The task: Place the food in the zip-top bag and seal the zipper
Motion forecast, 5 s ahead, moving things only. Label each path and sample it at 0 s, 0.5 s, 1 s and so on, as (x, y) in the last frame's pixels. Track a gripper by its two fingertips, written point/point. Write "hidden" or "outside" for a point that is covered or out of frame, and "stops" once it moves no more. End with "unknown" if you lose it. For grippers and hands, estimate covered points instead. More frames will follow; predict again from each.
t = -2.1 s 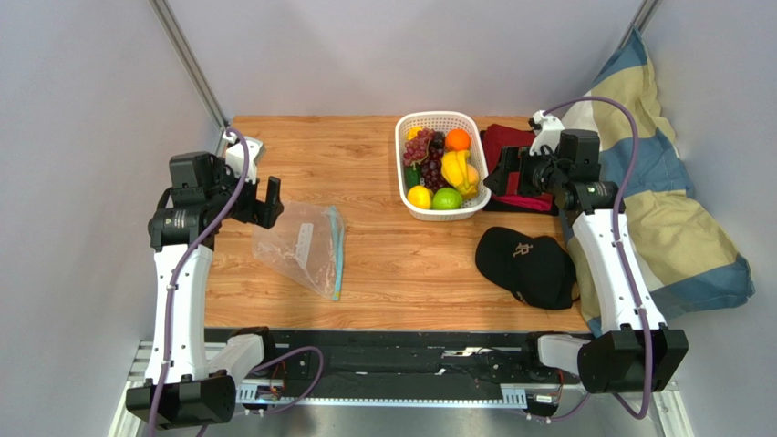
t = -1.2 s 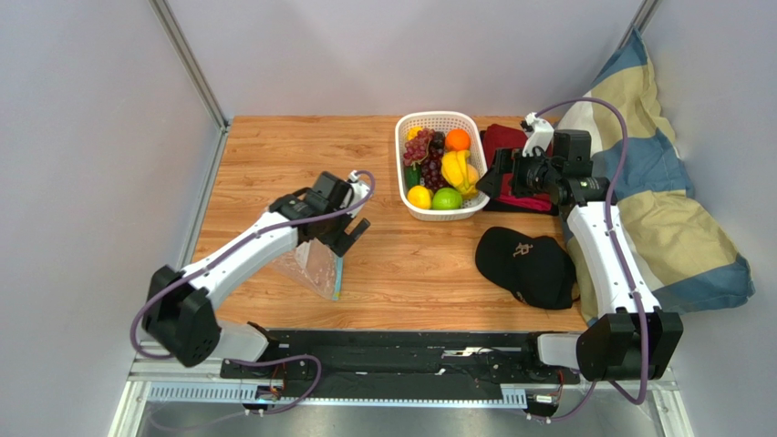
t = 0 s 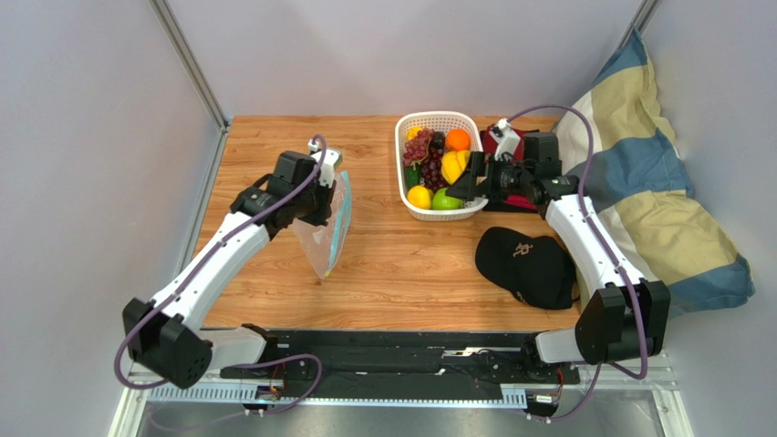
clear zip-top bag: (324, 225) (343, 209) (346, 203) (348, 204) (348, 206) (348, 208) (348, 210) (326, 202) (332, 219) (331, 237) (327, 241)
robot's left gripper: (330, 213)/(330, 213) (345, 202)/(345, 202) (344, 194)/(344, 194) (319, 192)/(342, 193) (322, 187)/(352, 191) (303, 193)/(324, 195) (314, 210)/(329, 210) (294, 209)/(294, 209) (299, 225)/(304, 226) (295, 221)/(314, 225) (291, 224)/(312, 229)
robot's right gripper: (445, 193)/(468, 193) (370, 192)/(383, 190) (361, 198)/(361, 198) (359, 198)/(359, 198) (341, 204)/(341, 204) (346, 203)/(346, 203) (339, 200)/(339, 200) (354, 196)/(354, 196) (371, 216)/(371, 216) (363, 226)/(363, 226) (361, 224)/(361, 224)

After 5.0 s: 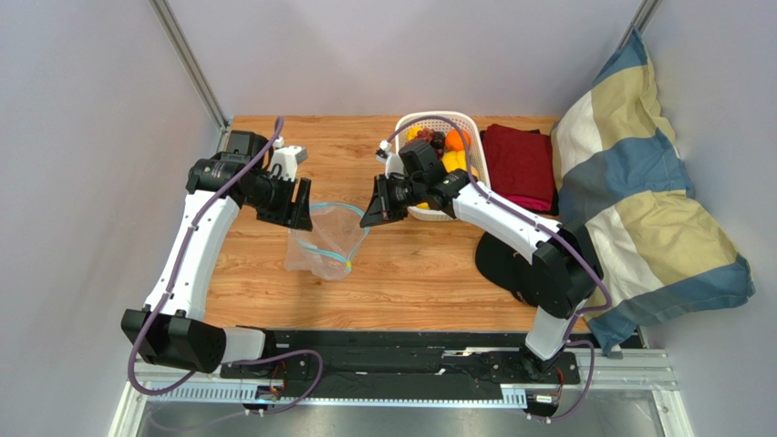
clear zip-top bag: (327, 241) (325, 248) (325, 240) (325, 230) (343, 223) (353, 220) stops
yellow banana bunch: (458, 172) (458, 172) (458, 172) (458, 172) hidden (458, 172) (458, 172) (457, 173) (449, 158) (415, 162) (382, 201)
robot's left gripper: (291, 223)/(312, 228) (296, 219)/(322, 223) (292, 226)/(318, 229) (297, 228)/(297, 228) (317, 221)/(317, 221) (332, 215)/(332, 215) stops
robot's right gripper: (362, 224)/(362, 224) (347, 224)/(347, 224) (352, 222)/(352, 222) (356, 222)/(356, 222) (363, 201)/(376, 199) (414, 165)/(442, 162) (439, 176)/(469, 167) (450, 175)/(459, 173) (444, 158)/(456, 155) (425, 158)/(432, 154) (391, 231)/(392, 220)

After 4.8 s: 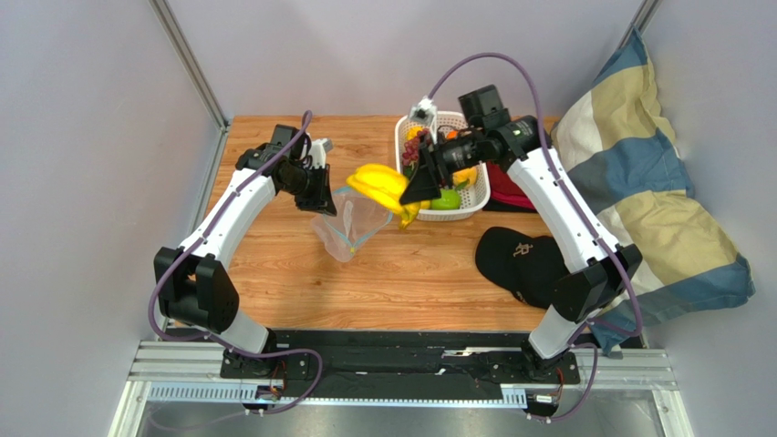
clear zip-top bag: (352, 222) (348, 222) (346, 229) (344, 236) (344, 232) (341, 229) (329, 228) (318, 236) (322, 242) (338, 245) (351, 245)
yellow banana bunch: (385, 192) (375, 219) (368, 233) (361, 247) (363, 220) (362, 223) (362, 216) (361, 219) (366, 236) (376, 245) (382, 249)
robot's left gripper: (336, 213)/(336, 213) (338, 213)/(338, 213) (340, 219)/(340, 219) (340, 223)/(340, 223) (341, 216)/(341, 216) (337, 217)/(337, 217) (352, 211)/(352, 211) (354, 217)/(354, 217) (353, 223)/(353, 223) (353, 223)/(353, 223) (359, 233)/(359, 233)
robot's right gripper: (400, 202)/(402, 193) (385, 224)/(389, 215) (377, 238)/(382, 238) (367, 229)/(374, 239) (369, 198)/(375, 210) (361, 200)/(369, 211) (361, 190)/(370, 202) (352, 198)/(358, 211) (363, 221)/(369, 230) (376, 233)/(381, 238) (375, 250)/(382, 242)

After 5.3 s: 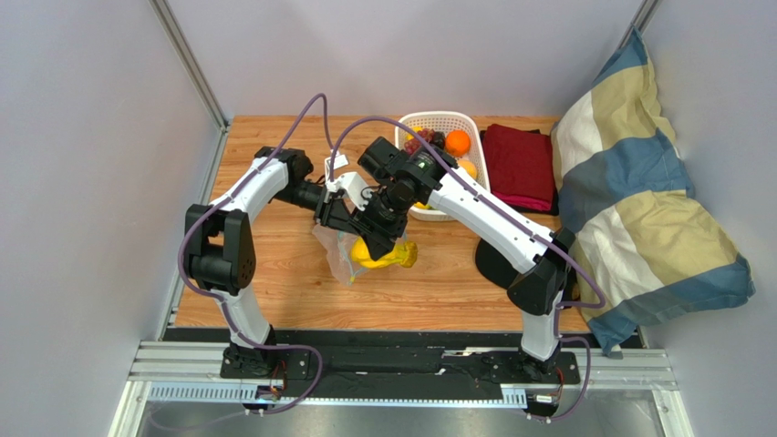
clear zip-top bag: (347, 246) (342, 255) (336, 241) (346, 238) (361, 237) (365, 238) (359, 252) (355, 255) (348, 221) (344, 197) (347, 189)
yellow banana bunch: (382, 253) (378, 242) (366, 235) (361, 246) (362, 247) (363, 248) (352, 270) (347, 275) (350, 235) (347, 213) (345, 210)
robot's left gripper: (361, 233)/(361, 233) (358, 241)/(358, 241) (360, 237)/(360, 237) (360, 238)/(360, 238) (355, 226)/(355, 226) (355, 225)/(355, 225) (347, 242)/(347, 242) (345, 240)/(345, 240) (330, 212)/(330, 212) (312, 196)/(318, 197) (310, 179)/(318, 179)
robot's right gripper: (375, 256)/(381, 243) (376, 255)/(377, 237) (373, 258)/(367, 242) (358, 272)/(349, 259) (370, 258)/(357, 229) (403, 234)/(419, 193) (389, 238)/(405, 229) (378, 249)/(394, 240) (371, 206)/(371, 206) (355, 192)/(355, 192) (371, 170)/(371, 170)

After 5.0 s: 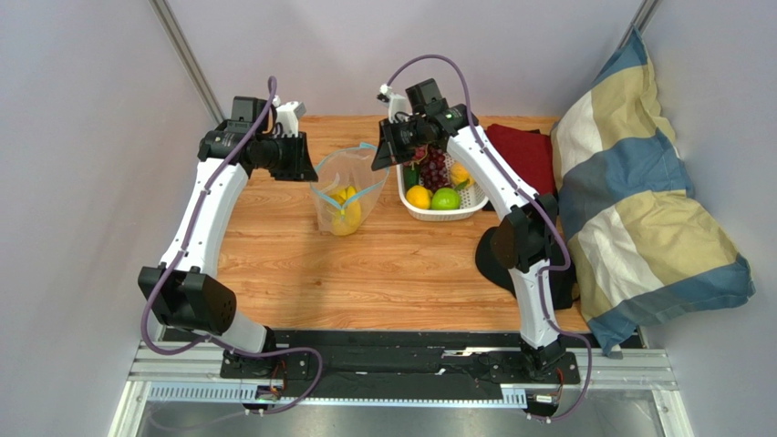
light red grape bunch: (418, 146) (418, 146) (418, 146) (418, 146) (418, 146) (420, 136) (411, 119) (371, 147) (359, 159) (366, 177) (371, 190)
robot's left gripper: (312, 178)/(317, 178) (326, 181)/(326, 181) (329, 176)/(329, 176) (327, 176)/(327, 176) (327, 179)/(327, 179) (327, 179)/(327, 179) (330, 180)/(330, 180) stops
robot's right gripper: (372, 169)/(372, 169) (366, 167)/(387, 163) (420, 148)/(442, 147) (412, 139)/(430, 143) (412, 145)/(418, 147) (424, 130)/(425, 130) (424, 104)/(424, 104) (367, 152)/(368, 152) (362, 152)/(362, 152) (355, 173)/(361, 170) (351, 168)/(377, 153)

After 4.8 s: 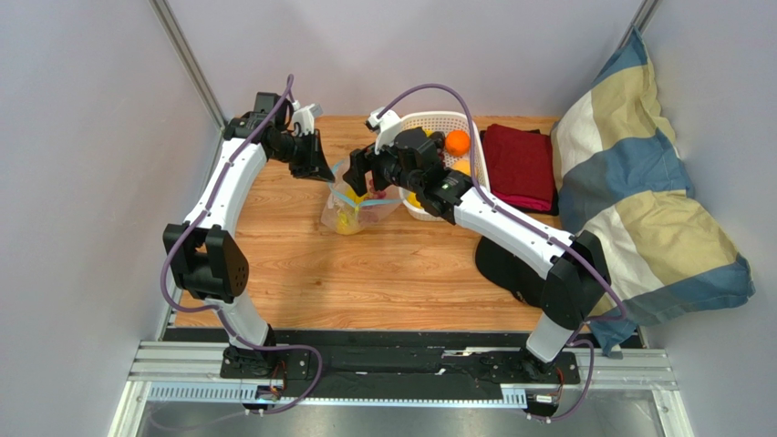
green apple: hidden (447, 200) (447, 200) (448, 190) (445, 170) (376, 160) (376, 202) stops
robot's right gripper: (345, 177)/(370, 162) (411, 156)/(437, 145) (435, 208)/(460, 200) (437, 211)/(462, 206) (438, 184)/(462, 178) (370, 181)/(389, 164) (363, 178)/(389, 162) (422, 177)/(449, 172) (412, 203)/(438, 202) (419, 204)/(438, 205) (428, 171)/(450, 169)

